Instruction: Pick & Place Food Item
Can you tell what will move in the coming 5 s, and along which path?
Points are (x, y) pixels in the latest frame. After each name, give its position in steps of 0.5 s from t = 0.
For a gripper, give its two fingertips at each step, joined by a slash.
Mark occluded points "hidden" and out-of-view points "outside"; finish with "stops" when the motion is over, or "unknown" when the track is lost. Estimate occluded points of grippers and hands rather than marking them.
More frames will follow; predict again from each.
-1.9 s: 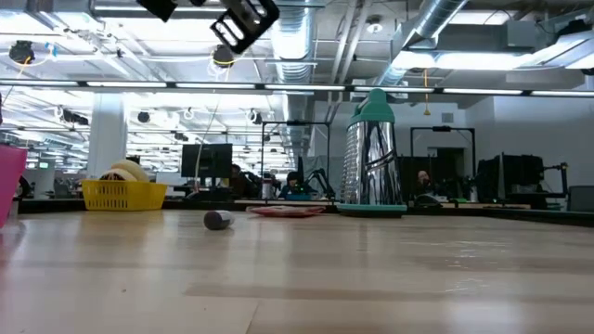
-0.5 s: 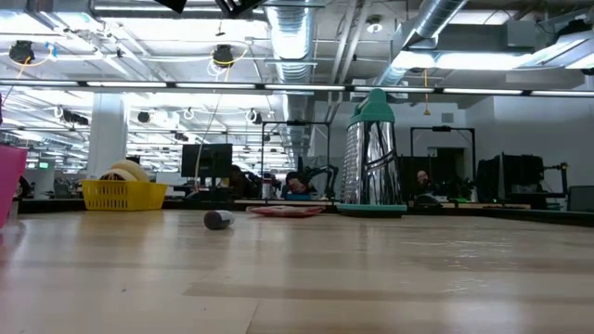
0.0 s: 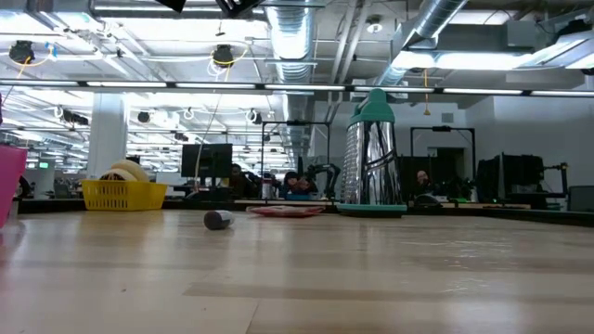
robot's left gripper: outside outside outside outside outside outside outside outside outside (162, 72)/(136, 56) (149, 29)/(124, 6)
robot's right gripper: outside outside outside outside outside outside outside outside outside outside (246, 73)/(281, 95)

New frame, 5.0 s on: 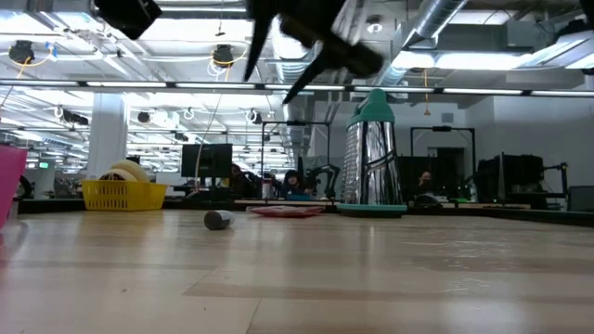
small dark-capped bottle: (219, 220) (219, 220) (219, 220) (229, 219) (252, 220) (341, 192) hidden hidden hidden hidden hidden
robot's left gripper: (149, 29)/(124, 6) (115, 8)/outside outside outside outside outside outside outside outside outside outside
robot's right gripper: (246, 73)/(281, 95) (177, 178)/(220, 198) (193, 214)/(234, 225) (216, 218)/(254, 225) (245, 224)/(261, 226) (320, 215)/(336, 212) (536, 79)/(568, 78) outside outside outside outside

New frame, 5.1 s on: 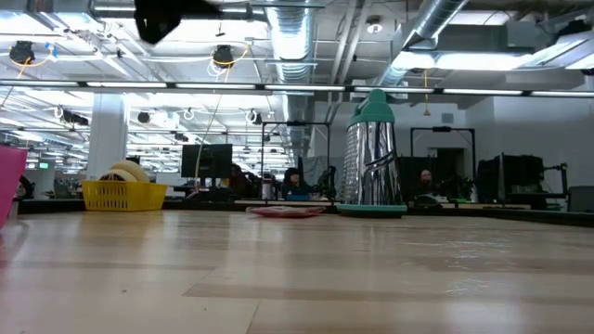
flat red food packet: (286, 212) (286, 212) (286, 212) (286, 212) (284, 211) (282, 174) hidden hidden hidden hidden hidden
robot's left gripper: (225, 5)/outside (253, 88)/(253, 88) (284, 176)/(281, 186) (289, 206)/(283, 217) (286, 211)/(285, 215) (286, 156)/(286, 156) outside outside outside outside outside
robot's right gripper: outside (484, 14)/(512, 36) (458, 24)/(488, 44) (450, 14)/(481, 36) (448, 12)/(480, 34) (449, 7)/(481, 31) outside/(467, 16) outside/(454, 2) outside/(456, 0) outside outside

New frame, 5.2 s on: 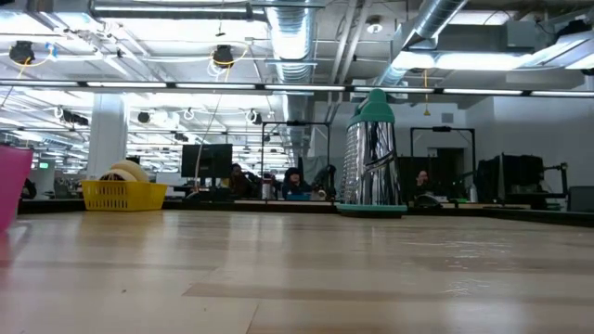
robot's left gripper: outside (143, 47)/(137, 32) (162, 33)/(155, 23) (127, 49)/(124, 46) (133, 71)/(133, 71) (157, 93)/(157, 93) (160, 116)/(160, 116) (159, 131)/(159, 131) stops
robot's right gripper: outside outside outside/(430, 16) (379, 7)/(404, 32) (370, 17)/(394, 40) (361, 12)/(382, 36) (269, 57)/(282, 77) outside/(281, 13) (428, 34)/(416, 51) (461, 52)/(447, 68) (484, 65)/(469, 80)

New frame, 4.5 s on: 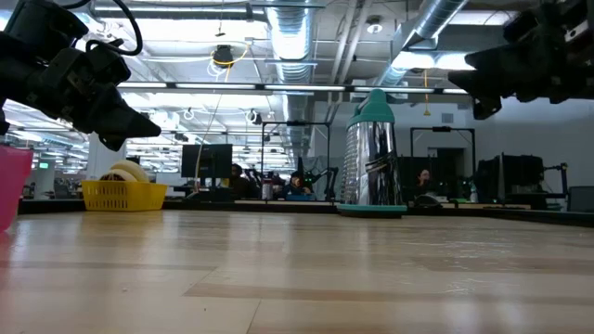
robot's right gripper: (461, 52)/(447, 68) (484, 65)/(469, 80) (476, 75)/(465, 86) stops

